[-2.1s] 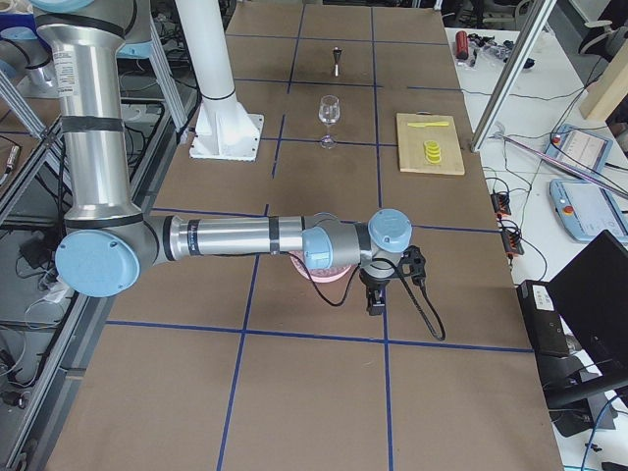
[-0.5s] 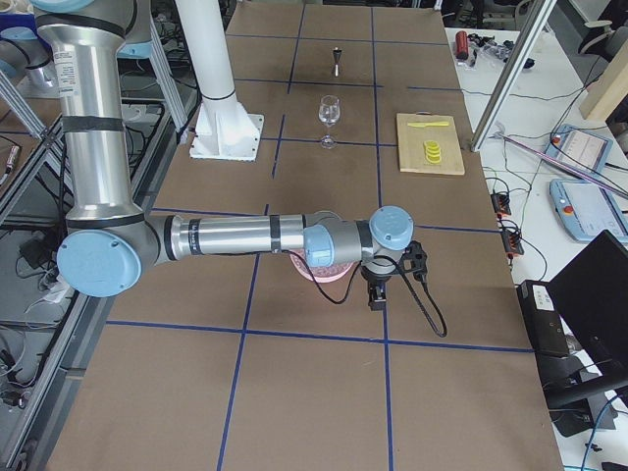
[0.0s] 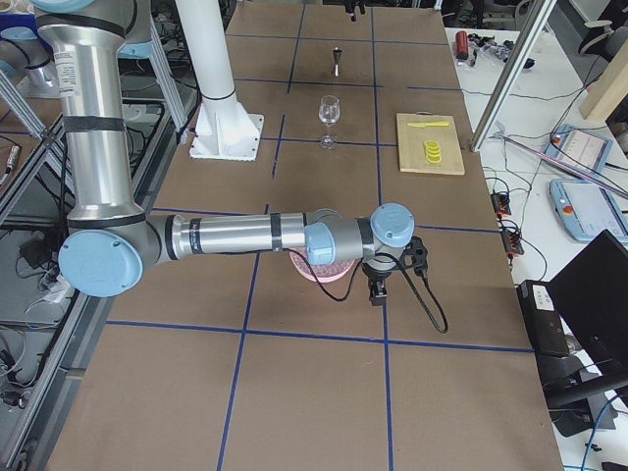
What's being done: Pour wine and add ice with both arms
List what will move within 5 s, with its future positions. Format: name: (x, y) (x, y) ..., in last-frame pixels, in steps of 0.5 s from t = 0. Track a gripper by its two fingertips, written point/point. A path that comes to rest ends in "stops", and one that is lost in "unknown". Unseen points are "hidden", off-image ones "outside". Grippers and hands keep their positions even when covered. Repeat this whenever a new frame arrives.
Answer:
robot's left gripper: (355, 21)/(346, 28) (340, 27)/(329, 34) (326, 30)/(313, 36) (323, 37)/(312, 43) (322, 46)/(314, 53) (325, 52)/(319, 60) (330, 56)/(325, 66) (332, 60)/(328, 70) (333, 61)/(330, 70) stops

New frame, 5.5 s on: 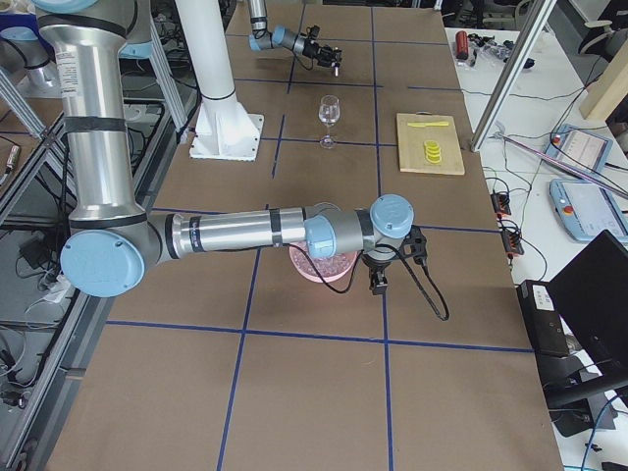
steel jigger: (337, 62) (337, 60) (337, 59) (337, 60) (337, 66) (337, 72) (336, 76) (333, 78) (331, 81) stops
robot's left gripper: (336, 60)/(334, 67) (336, 63)/(335, 66) (336, 63)/(335, 65) (336, 61)/(335, 63) (338, 67)/(336, 69) (339, 75)/(337, 78) (338, 76)/(336, 80) (334, 82)/(332, 86) (334, 87)/(332, 92) (334, 90)/(331, 95) (335, 92)/(332, 97)

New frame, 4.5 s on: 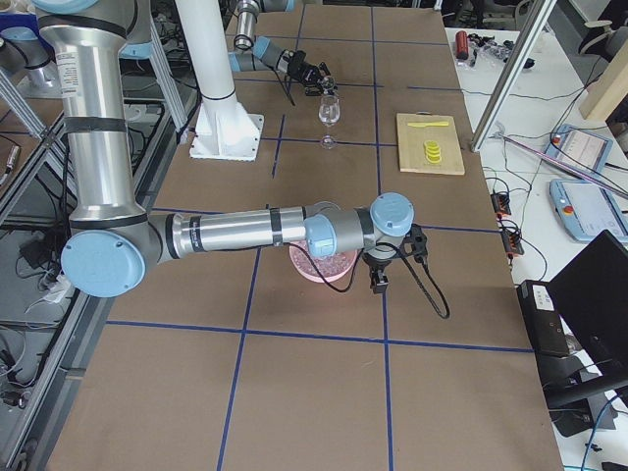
steel jigger: (328, 84) (330, 85) (331, 86) (333, 86) (336, 84) (336, 81) (336, 78) (335, 73) (335, 65) stops
robot's left gripper: (334, 90)/(331, 95) (335, 92)/(332, 97) (337, 92)/(334, 96) (339, 86)/(336, 91) (339, 87)/(336, 91) (341, 84)/(339, 88) (342, 81)/(339, 86) (339, 79)/(336, 83) (335, 68)/(333, 70) stops

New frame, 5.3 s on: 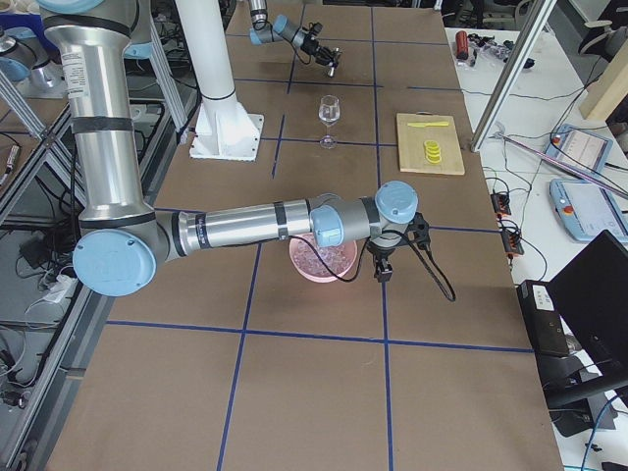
robot's left gripper: (333, 66)/(332, 67) (334, 62)/(333, 65) (334, 62)/(334, 64) (333, 63)/(332, 65) (332, 64)/(331, 66) (332, 64)/(331, 66) (332, 64)/(330, 67) (331, 61)/(328, 68) (327, 57)/(322, 65) (318, 53)/(311, 61) (316, 42)/(308, 51)
robot's right gripper: (369, 244)/(377, 274) (369, 243)/(377, 273) (369, 242)/(378, 273) (369, 241)/(377, 271) (369, 240)/(377, 270) (369, 239)/(377, 269) (369, 240)/(376, 270) (369, 240)/(376, 270) (368, 240)/(376, 270) (369, 237)/(376, 267) (366, 216)/(372, 245)

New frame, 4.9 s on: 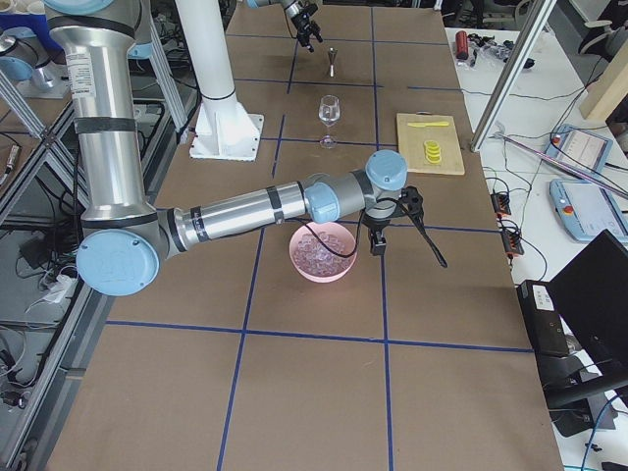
clear ice cube: (320, 264) (320, 264) (320, 264) (320, 264) (320, 264) (320, 253) (321, 242) (330, 192) (338, 143) (334, 109) (330, 91)
robot's left gripper: (316, 44)/(308, 53) (324, 33)/(317, 42) (336, 26)/(330, 33) (339, 22)/(338, 26) (339, 21)/(338, 25) (339, 20)/(338, 24) (338, 19)/(337, 23) (337, 18)/(335, 22) stops
robot's right gripper: (367, 221)/(373, 250) (359, 203)/(363, 229) (343, 217)/(345, 242) (333, 229)/(327, 254) (330, 243)/(321, 264) (327, 248)/(323, 257) (326, 236)/(324, 241) (341, 184)/(339, 190) (344, 122)/(341, 128) (341, 87)/(338, 92) (339, 87)/(336, 91)

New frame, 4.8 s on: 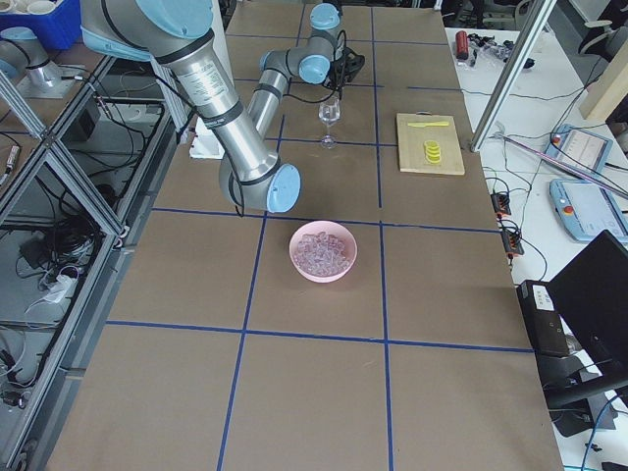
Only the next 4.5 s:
clear ice cube: (332, 90) (329, 93) (329, 101) (329, 110) (329, 118) stops
robot's left gripper: (335, 17)/(332, 21) (334, 17)/(332, 21) (334, 17)/(332, 20) (334, 17)/(332, 20) (336, 16)/(333, 20) (337, 16)/(333, 21) (343, 9)/(338, 17) outside/(352, 1) stops
robot's right gripper: (340, 86)/(337, 90) (337, 88)/(334, 92) (335, 89)/(330, 95) (338, 82)/(325, 100) (349, 106)/(334, 125) (362, 169)/(352, 193) (374, 252)/(372, 282) (367, 287)/(370, 320) (370, 282)/(373, 315) (373, 277)/(377, 310)

